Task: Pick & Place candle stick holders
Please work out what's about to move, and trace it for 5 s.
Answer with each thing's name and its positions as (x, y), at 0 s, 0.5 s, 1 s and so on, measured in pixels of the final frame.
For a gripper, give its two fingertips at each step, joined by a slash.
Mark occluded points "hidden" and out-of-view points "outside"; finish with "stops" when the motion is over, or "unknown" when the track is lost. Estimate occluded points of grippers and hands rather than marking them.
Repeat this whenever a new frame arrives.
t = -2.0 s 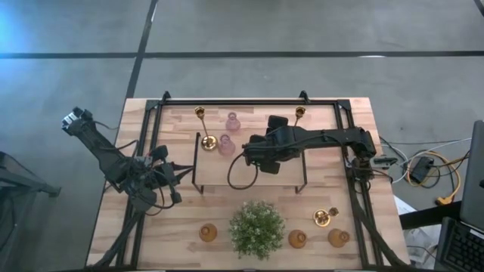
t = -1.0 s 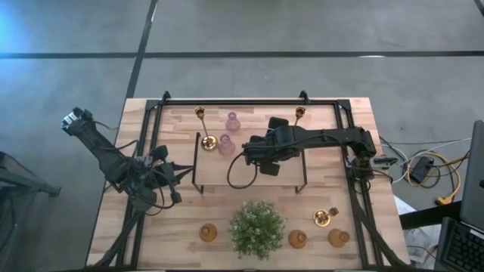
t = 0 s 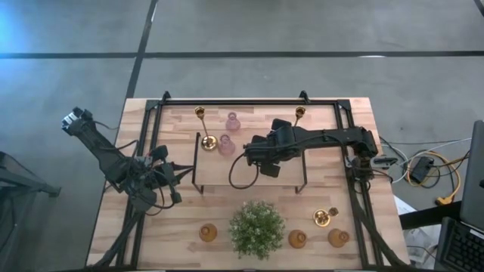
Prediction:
robot's right gripper: (270, 150)/(273, 142) (273, 152)/(275, 143) (272, 151)/(274, 143) (271, 150)/(274, 142) (271, 149)/(273, 139) (273, 150)/(275, 140) (280, 166)/(281, 157) (303, 190)/(305, 180) (324, 177)/(327, 169) (331, 165)/(333, 160) (329, 159)/(331, 155)

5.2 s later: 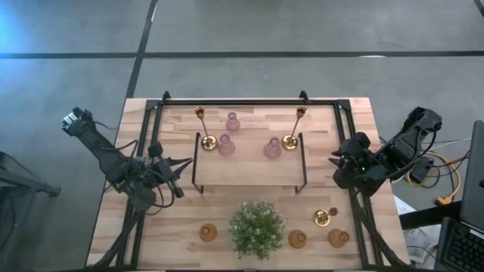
robot's left gripper: (192, 157)/(192, 158) (192, 164)/(192, 165) (183, 166)/(183, 167) stops
robot's right gripper: (329, 159)/(332, 155) (329, 160)/(332, 156) (323, 173)/(324, 169) (313, 201)/(313, 197) (310, 217)/(310, 212) (313, 230)/(314, 225) (319, 229)/(320, 225) (327, 233)/(328, 228) (312, 237)/(312, 232) (308, 239)/(308, 234) (316, 231)/(316, 227)

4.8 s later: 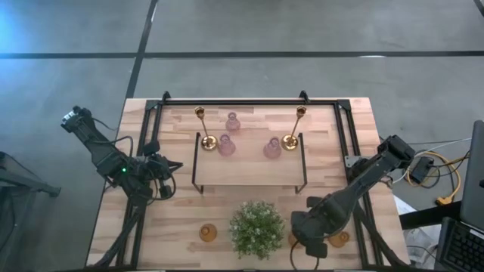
robot's right gripper: (311, 236)/(311, 231) (326, 232)/(327, 228) (343, 228)/(344, 225) (341, 217)/(343, 212) (341, 219)/(344, 211) (339, 218)/(341, 210) (335, 220)/(338, 212) (329, 220)/(331, 213) (326, 219)/(327, 213) (326, 217)/(327, 214) (325, 214)/(325, 214)

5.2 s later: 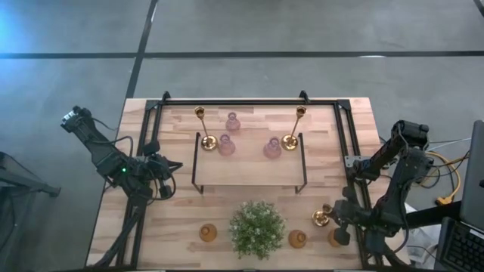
short gold candlestick holder: (322, 216) (322, 209) (304, 187) (266, 172) (249, 160) (248, 154) stops
robot's right gripper: (323, 212)/(323, 212) (324, 205)/(324, 204) (306, 184)/(306, 184) (267, 170)/(267, 169) (244, 159)/(244, 159) (247, 149)/(247, 149) (248, 147)/(248, 147) (248, 147)/(248, 147) (248, 146)/(248, 146) (248, 146)/(249, 146) (249, 149)/(252, 145)

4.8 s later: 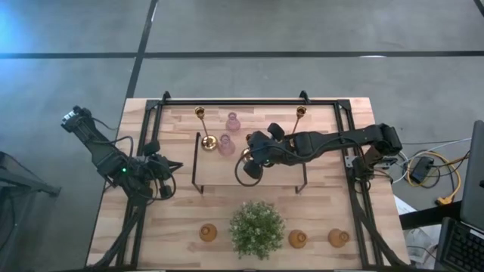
robot's left gripper: (183, 164)/(183, 165) (183, 164)/(183, 165) (183, 164)/(183, 165) (183, 164)/(183, 165) (183, 164)/(183, 165) (183, 164)/(183, 165) (183, 159)/(184, 160) (184, 163)/(184, 164) (168, 139)/(169, 141) (154, 119)/(156, 120) (155, 114)/(157, 115)
robot's right gripper: (249, 148)/(250, 146) (248, 150)/(252, 143) (250, 155)/(256, 145) (256, 170)/(260, 158) (284, 207)/(284, 194) (321, 218)/(323, 204) (320, 218)/(324, 205) (318, 209)/(320, 198) (322, 212)/(323, 203) (321, 205)/(322, 197) (323, 196)/(324, 188)

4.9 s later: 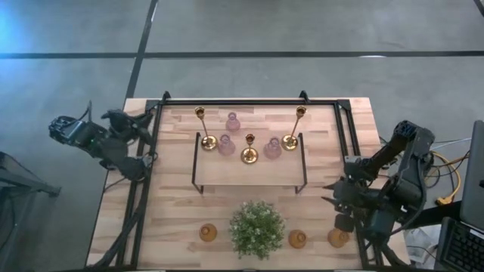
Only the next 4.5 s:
robot's left gripper: (156, 115)/(158, 116) (156, 100)/(157, 102) (165, 87)/(167, 90) (190, 51)/(192, 53) (195, 56)/(197, 57) (205, 72)/(207, 73) (208, 87)/(208, 89) (206, 89)/(206, 91) (208, 88)/(209, 90) (215, 85)/(216, 88)
robot's right gripper: (322, 197)/(324, 189) (321, 195)/(322, 188) (321, 195)/(322, 188) (321, 195)/(322, 188) (320, 194)/(322, 187) (320, 194)/(322, 187) (317, 190)/(319, 183) (316, 180)/(319, 174) (322, 175)/(323, 172) (322, 176)/(323, 171)

